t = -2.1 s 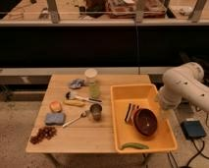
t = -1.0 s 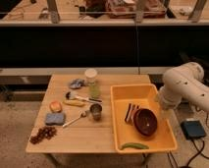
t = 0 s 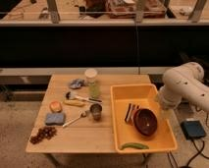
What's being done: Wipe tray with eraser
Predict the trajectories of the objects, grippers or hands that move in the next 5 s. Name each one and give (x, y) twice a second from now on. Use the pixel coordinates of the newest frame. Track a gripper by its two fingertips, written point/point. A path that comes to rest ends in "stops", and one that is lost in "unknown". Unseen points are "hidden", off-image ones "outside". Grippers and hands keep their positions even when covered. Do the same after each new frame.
robot's right gripper: (160, 119)/(155, 100) (160, 115)/(153, 96) (156, 101)/(141, 86) (154, 99)/(138, 85) (151, 98)/(135, 85) (144, 93)/(127, 85) (138, 90)/(121, 89) (139, 91)/(122, 92) (139, 99)/(124, 102) (140, 107)/(125, 110) (138, 111)/(126, 113)

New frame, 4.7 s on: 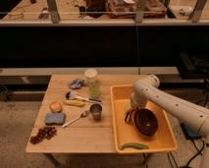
striped eraser: (132, 114) (131, 113) (129, 111) (127, 110) (127, 113) (128, 112) (124, 102) (122, 106) (124, 115) (124, 115) (125, 112)
robot's right gripper: (140, 109)/(125, 112) (136, 109)/(128, 110) (131, 106)/(130, 106) (123, 102)/(122, 102) (126, 108)/(125, 108) (127, 109)/(125, 109) (122, 97)/(120, 97) (120, 98)/(118, 98) (122, 111)/(121, 111) (123, 107)/(122, 106) (124, 104)/(123, 104)

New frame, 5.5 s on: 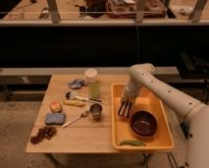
striped eraser: (125, 108) (131, 118) (135, 111) (128, 97) (128, 103) (128, 101) (129, 99) (127, 98) (128, 109) (131, 109) (131, 104)
dark brown bowl: (144, 124) (148, 127) stops
green cucumber: (132, 143) (135, 144) (138, 145) (138, 145) (138, 145) (138, 145) (138, 145) (136, 144) stops
robot's right gripper: (124, 104)/(123, 103) (130, 112)/(129, 111) (133, 107)/(132, 107) (127, 93)/(125, 93) (126, 98)/(125, 97) (131, 105)/(130, 105) (128, 97)/(127, 97) (126, 95)/(124, 94) (126, 104)/(125, 103) (129, 104)/(128, 103) (137, 97)/(135, 96)

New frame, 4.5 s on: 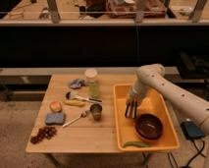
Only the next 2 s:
striped eraser: (131, 109) (131, 104) (131, 99) (130, 102) (129, 106)
robot's right gripper: (129, 104)/(128, 103) (137, 97)/(135, 96) (132, 94)/(131, 94) (122, 96)/(121, 96) (126, 101)/(125, 100)

